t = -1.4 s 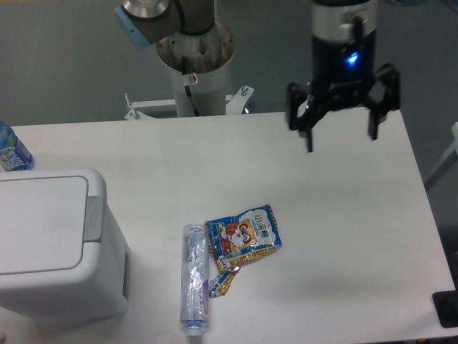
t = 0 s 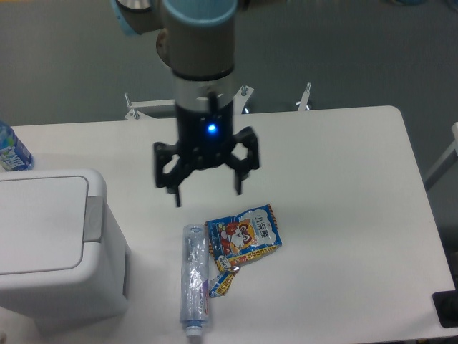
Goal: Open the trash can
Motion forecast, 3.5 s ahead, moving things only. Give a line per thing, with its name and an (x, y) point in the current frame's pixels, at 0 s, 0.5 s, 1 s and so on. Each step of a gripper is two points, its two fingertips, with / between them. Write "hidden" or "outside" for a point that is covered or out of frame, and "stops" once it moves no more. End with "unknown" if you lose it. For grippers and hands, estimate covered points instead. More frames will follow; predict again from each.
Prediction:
gripper: (242, 190)/(186, 202) (189, 206)/(132, 216) (166, 209)/(109, 217) (161, 214)/(104, 222) (158, 215)/(101, 222) (155, 217)/(98, 224) (201, 219)/(137, 229) (324, 187)/(264, 206)

